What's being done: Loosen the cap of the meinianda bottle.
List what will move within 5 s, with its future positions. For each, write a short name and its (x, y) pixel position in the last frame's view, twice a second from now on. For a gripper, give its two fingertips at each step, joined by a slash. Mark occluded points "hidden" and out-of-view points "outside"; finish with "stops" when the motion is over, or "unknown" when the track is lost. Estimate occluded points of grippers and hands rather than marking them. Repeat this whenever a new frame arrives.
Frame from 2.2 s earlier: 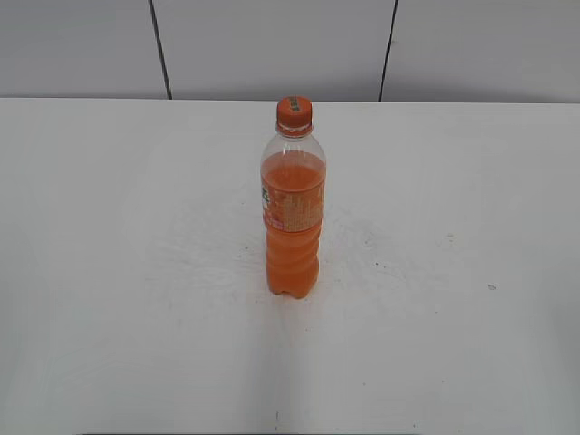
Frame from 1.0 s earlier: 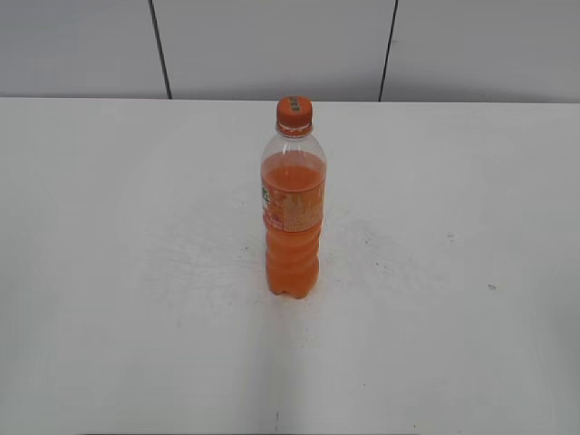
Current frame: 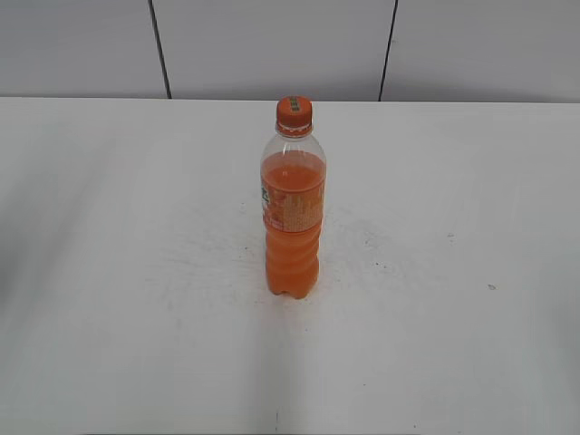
robot's left gripper: outside outside/(28, 50) (87, 97)/(130, 131) (171, 177)/(180, 217) (253, 204)/(257, 244) (310, 211)/(317, 250) (319, 219)/(326, 255) (320, 223)/(325, 248) (320, 224)/(325, 248) (320, 225)/(325, 251) (321, 227)/(324, 255)

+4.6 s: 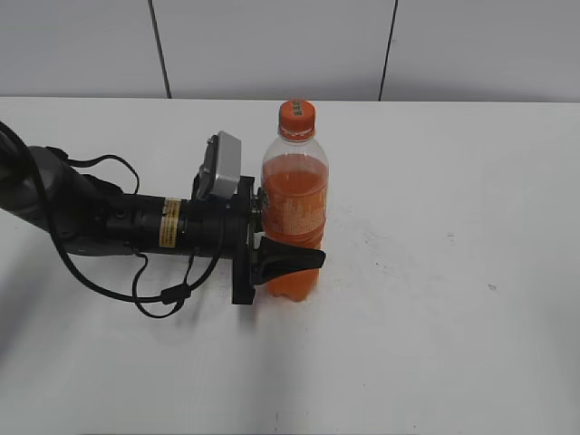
robot's right gripper: outside outside outside (523, 79)/(569, 93) (382, 47)/(434, 66) (292, 83)/(348, 96) (268, 108)/(323, 115) (268, 121)/(320, 126) (278, 124)/(310, 124) (283, 130)/(303, 115) (291, 136)/(293, 112)

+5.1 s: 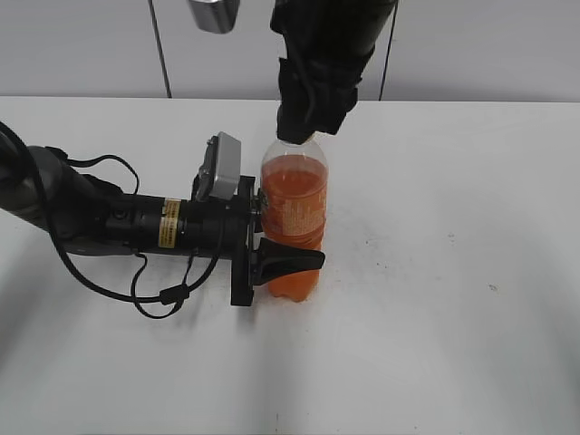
orange bottle cap: (296, 118) (296, 116) (292, 94) hidden hidden (556, 276) (546, 289) (531, 302) (526, 304) stops
robot's left gripper: (321, 227)/(325, 254) (321, 227)/(325, 254) (321, 227)/(325, 254) (321, 227)/(325, 254) (321, 227)/(325, 254) (321, 226)/(325, 253) (321, 226)/(325, 253) (321, 226)/(325, 253) (320, 225)/(325, 251) (321, 222)/(325, 265) (327, 168)/(330, 216)
robot's right gripper: (292, 136)/(291, 112) (294, 137)/(290, 112) (291, 117)/(287, 91) (313, 86)/(326, 66) (499, 128)/(525, 121) (555, 264)/outside (524, 301)/(548, 301) (515, 302)/(558, 303) (510, 281)/(554, 284) (511, 285)/(555, 288) (515, 289)/(560, 292)

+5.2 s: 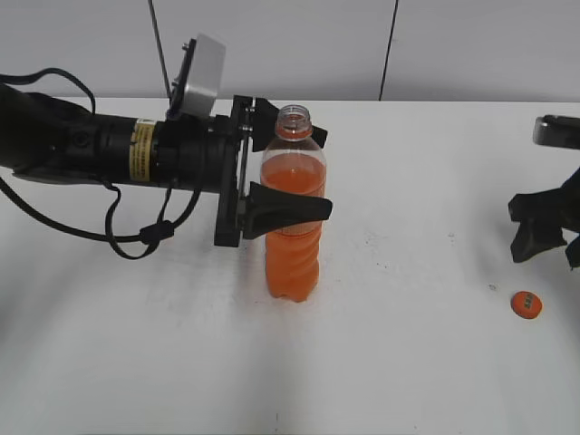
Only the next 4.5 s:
robot's left gripper: (328, 149)/(331, 198) (327, 33)/(331, 99) outside outside/(54, 13) outside/(52, 120) outside outside outside stops
robot's right gripper: (519, 263)/(565, 266) (551, 188)/outside outside outside outside outside outside stops

